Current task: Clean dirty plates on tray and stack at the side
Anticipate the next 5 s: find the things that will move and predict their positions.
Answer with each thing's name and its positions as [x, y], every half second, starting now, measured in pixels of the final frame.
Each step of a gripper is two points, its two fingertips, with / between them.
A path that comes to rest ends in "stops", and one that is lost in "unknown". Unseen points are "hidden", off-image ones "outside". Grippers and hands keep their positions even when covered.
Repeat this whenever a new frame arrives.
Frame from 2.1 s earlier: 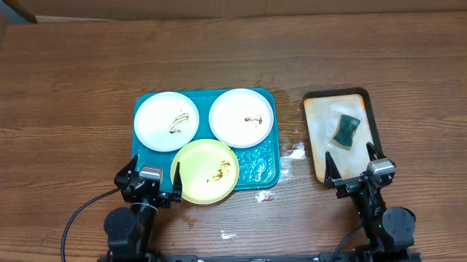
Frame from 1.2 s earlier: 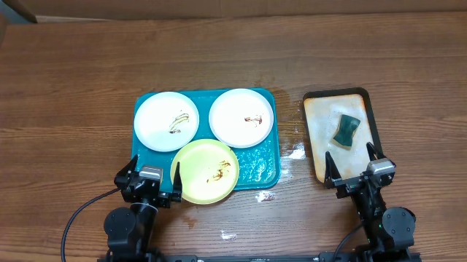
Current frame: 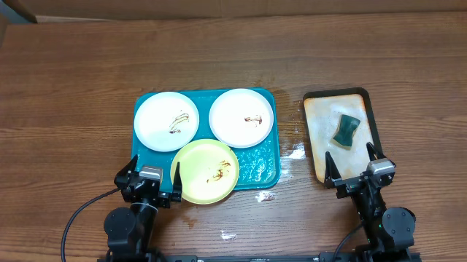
robot's left gripper: [138, 157]/[177, 163] [138, 157]/[177, 163] [138, 157]/[177, 163] [138, 157]/[177, 163] [138, 157]/[177, 163] [138, 157]/[177, 163] [138, 157]/[177, 163] [138, 157]/[177, 163] [138, 156]/[177, 163] [161, 160]/[196, 171] [154, 126]/[189, 129]
robot's right gripper: [327, 152]/[366, 144] [327, 152]/[366, 144] [327, 152]/[366, 144] [327, 152]/[366, 144] [324, 157]/[360, 152] [327, 142]/[364, 140] [324, 140]/[361, 147] [322, 161]/[360, 170] [321, 166]/[360, 173] [320, 163]/[359, 170] [318, 152]/[356, 157]

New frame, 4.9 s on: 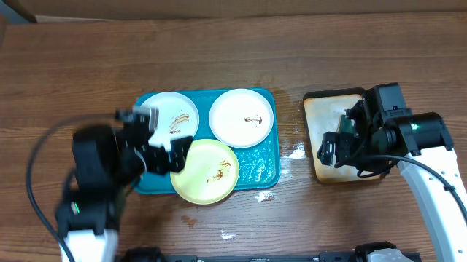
robot's left gripper: [154, 130]/[190, 136] [166, 127]/[197, 121] [160, 132]/[193, 126] [159, 131]/[188, 127] [153, 130]/[188, 125] [147, 130]/[183, 126] stops
robot's right gripper: [319, 155]/[357, 161] [328, 136]/[368, 143] [332, 120]/[372, 129] [332, 106]/[371, 116] [332, 110]/[370, 119] [327, 129]/[360, 140] [328, 132]/[354, 142] [337, 132]/[355, 140] [337, 131]/[357, 140] [338, 126]/[357, 134] [340, 126]/[356, 133]

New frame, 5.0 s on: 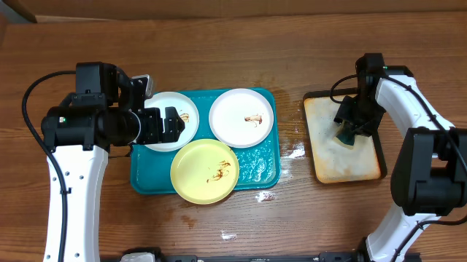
green and yellow sponge: [348, 132] [348, 132] [348, 132] [348, 132] [348, 132] [348, 132] [346, 130] [349, 124] [351, 120] [344, 122] [344, 132]
robot's left gripper: [146, 129]/[183, 125] [146, 129]/[183, 125] [146, 129]/[183, 125] [146, 129]/[183, 125] [146, 129]/[183, 125] [146, 129]/[183, 125] [146, 129]/[183, 125] [151, 128]/[177, 125] [163, 127]/[165, 127] [164, 126]/[164, 126] [158, 127]/[169, 125]
robot's right gripper: [340, 126]/[356, 133] [344, 126]/[361, 135] [344, 126]/[361, 134] [344, 127]/[360, 135] [341, 129]/[357, 137] [340, 130]/[355, 137] [348, 134]/[348, 134] [353, 122]/[353, 122] [353, 121]/[353, 121] [347, 123]/[347, 123] [340, 122]/[356, 128]

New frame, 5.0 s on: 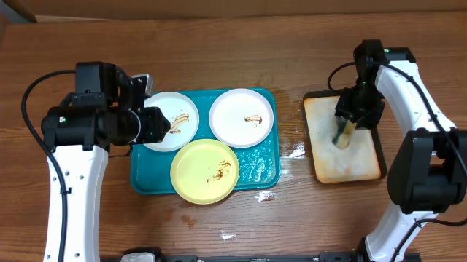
green and yellow sponge: [344, 132] [344, 134] [345, 135] [352, 136] [342, 132] [336, 127] [331, 119] [331, 126] [336, 128] [332, 127] [331, 127]
robot's left gripper: [158, 127]/[169, 125] [155, 126]/[172, 125] [155, 126]/[172, 124] [149, 126]/[178, 124] [147, 126]/[180, 123] stops
robot's right gripper: [340, 122]/[356, 128] [343, 124]/[349, 126] [347, 132]/[348, 133] [355, 133]/[369, 139] [345, 131]/[360, 136] [339, 123]/[355, 129] [330, 112]/[358, 119] [339, 122]/[353, 127] [339, 122]/[355, 130] [335, 127]/[351, 135] [328, 121]/[351, 133]

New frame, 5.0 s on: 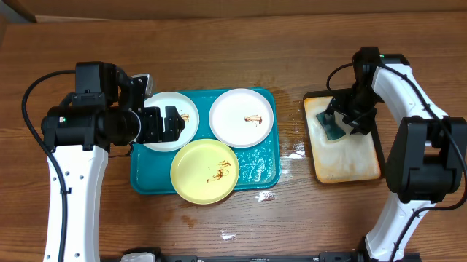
green and yellow sponge: [331, 127] [331, 127] [331, 127] [331, 127] [331, 127] [331, 127] [330, 128] [329, 128] [332, 121] [335, 114] [337, 110]
robot's left gripper: [147, 128]/[183, 124] [147, 128]/[183, 124] [148, 132]/[184, 127] [148, 132]/[184, 128] [148, 132]/[184, 128] [148, 130]/[184, 126] [148, 130]/[184, 126] [148, 130]/[184, 125] [149, 130]/[184, 125] [166, 123]/[166, 123] [170, 117]/[172, 117]
robot's right gripper: [328, 121]/[351, 133] [325, 115]/[350, 126] [319, 111]/[349, 113] [316, 119]/[343, 118] [317, 124]/[339, 124] [315, 125]/[337, 124] [317, 130]/[334, 129] [323, 129]/[334, 129] [329, 128]/[330, 128] [337, 104]/[337, 104] [339, 109]/[339, 109]

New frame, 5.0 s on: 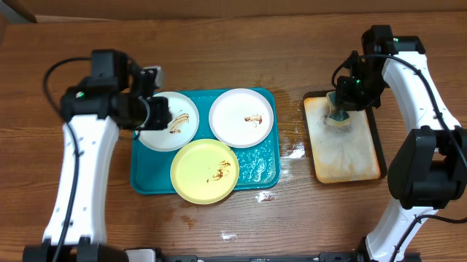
green and yellow sponge: [337, 110] [337, 113] [337, 114] [337, 114] [337, 115] [337, 115] [337, 116] [336, 114] [333, 124] [331, 134] [331, 138]
robot's left gripper: [170, 117]/[172, 117] [217, 128]/[231, 131] [218, 125]/[233, 127] [205, 102]/[224, 105] [207, 113]/[223, 114] [209, 111]/[226, 113] [209, 116]/[225, 116] [216, 118]/[216, 118] [217, 119]/[217, 119] stops
robot's right gripper: [339, 109]/[339, 109] [339, 113]/[339, 113] [339, 113]/[339, 113] [339, 113]/[339, 113] [339, 114]/[339, 114] [339, 115]/[339, 115] [338, 115]/[338, 115] [338, 113]/[338, 113] [334, 125]/[335, 125] [331, 136]/[331, 136] [340, 114]/[340, 114]

